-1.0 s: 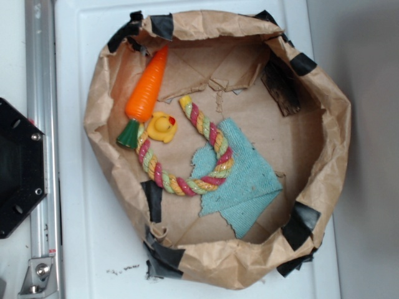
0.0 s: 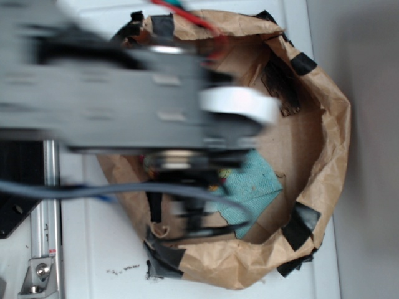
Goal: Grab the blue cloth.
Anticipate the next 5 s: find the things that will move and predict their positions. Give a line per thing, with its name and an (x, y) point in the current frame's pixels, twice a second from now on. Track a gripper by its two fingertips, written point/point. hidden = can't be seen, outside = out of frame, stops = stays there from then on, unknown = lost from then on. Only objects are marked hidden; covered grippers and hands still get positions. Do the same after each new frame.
blue cloth: (236, 178) (236, 178) (236, 178) (237, 176) (238, 174) (238, 174) (238, 174) (238, 174) (238, 174) (238, 170) (237, 156)
robot's right gripper: (187, 118)/(194, 192) (248, 127)/(250, 189) (235, 136)/(233, 190) (235, 127)/(236, 167) (253, 115)/(254, 141) (264, 105)/(265, 120) (242, 151)/(239, 172) (244, 176)/(232, 223) (239, 176)/(222, 228) (248, 139)/(240, 172) (257, 125)/(254, 141)

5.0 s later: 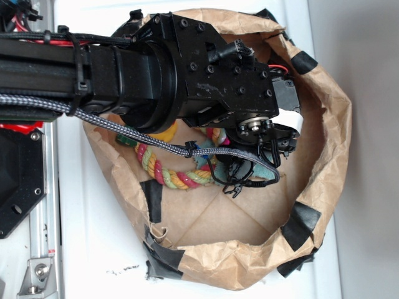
robot's right gripper: (257, 125)/(254, 141) (250, 131)/(248, 147) (241, 121)/(245, 162) (246, 127)/(253, 178) (243, 141)/(246, 174) (242, 148)/(242, 165) (245, 164)/(245, 181) (244, 133)/(245, 165) (255, 137)/(256, 195) (253, 155)/(252, 200) (253, 162)/(252, 184)

